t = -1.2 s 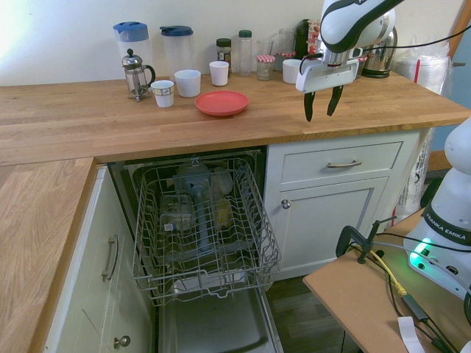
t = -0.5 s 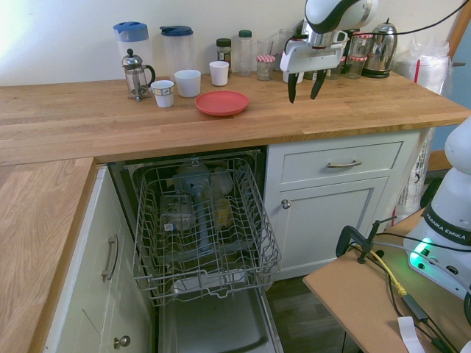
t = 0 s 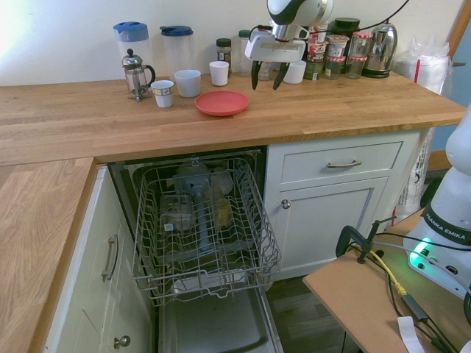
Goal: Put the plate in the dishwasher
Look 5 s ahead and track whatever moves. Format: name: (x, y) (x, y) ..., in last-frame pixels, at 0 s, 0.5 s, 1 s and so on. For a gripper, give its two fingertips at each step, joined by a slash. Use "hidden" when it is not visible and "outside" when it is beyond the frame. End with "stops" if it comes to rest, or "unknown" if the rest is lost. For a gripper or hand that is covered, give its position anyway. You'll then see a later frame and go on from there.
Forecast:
red plate: (222, 103) (222, 103) (222, 103) (222, 103) (221, 103) (221, 103) (219, 101) (213, 82) (207, 63) (199, 66) (191, 70)
robot gripper: (254, 90)/(274, 90) (242, 93)/(261, 95) (231, 97)/(250, 100) (231, 99)/(248, 101) (234, 100)/(247, 101) (237, 102)/(245, 100) (239, 98)/(242, 96) (230, 70)/(232, 68) (221, 42)/(223, 40) (207, 45)/(208, 42) (192, 48)/(193, 45)

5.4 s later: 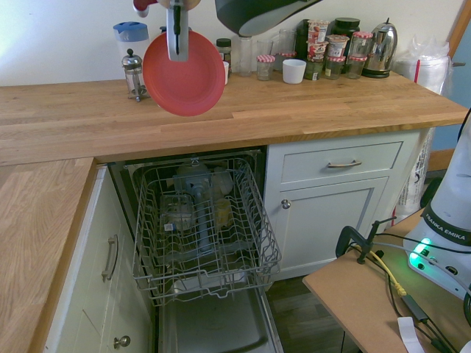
red plate: (184, 73) (166, 85) (159, 103) (165, 138) (167, 178) (166, 201) (170, 213) (173, 222) (172, 227) (179, 235) (180, 235)
robot gripper: (181, 51)/(181, 47) (165, 65)/(165, 62) (159, 87)/(158, 83) (165, 126)/(165, 123) (168, 172)/(168, 168) (164, 199)/(163, 195) (164, 214)/(163, 210) (165, 226)/(164, 222) (161, 236)/(160, 232) (166, 249)/(165, 243) (168, 253)/(164, 236)

